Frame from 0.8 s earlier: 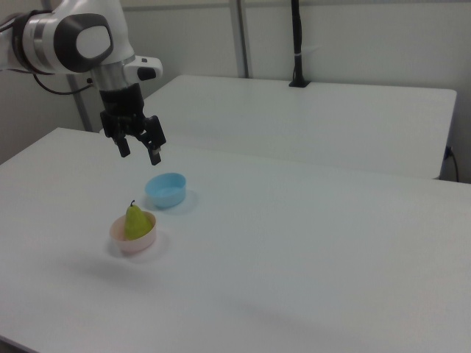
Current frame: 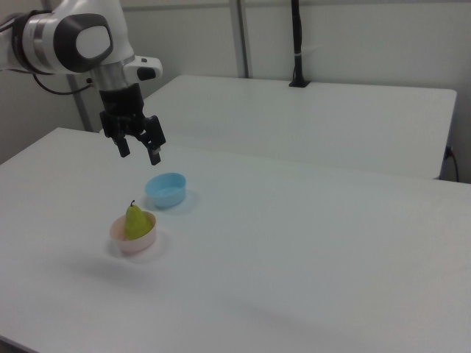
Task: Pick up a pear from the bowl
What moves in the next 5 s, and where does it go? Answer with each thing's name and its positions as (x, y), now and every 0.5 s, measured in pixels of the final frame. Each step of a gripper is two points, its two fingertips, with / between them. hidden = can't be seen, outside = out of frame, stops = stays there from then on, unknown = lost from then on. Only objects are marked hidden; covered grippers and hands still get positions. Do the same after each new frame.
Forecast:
green pear: (137, 224) (137, 224) (137, 224) (137, 224) (136, 223) (136, 222) (135, 222) (137, 197) (148, 177) (187, 199) (213, 223)
robot gripper: (126, 156)/(156, 164) (111, 164)/(142, 170) (95, 173)/(128, 176) (106, 198)/(140, 199) (112, 210)/(144, 211) (115, 217)/(144, 217) (118, 223)/(144, 223) (121, 201)/(147, 201) (132, 181)/(158, 181) (172, 203)/(198, 204) (198, 225)/(224, 228)

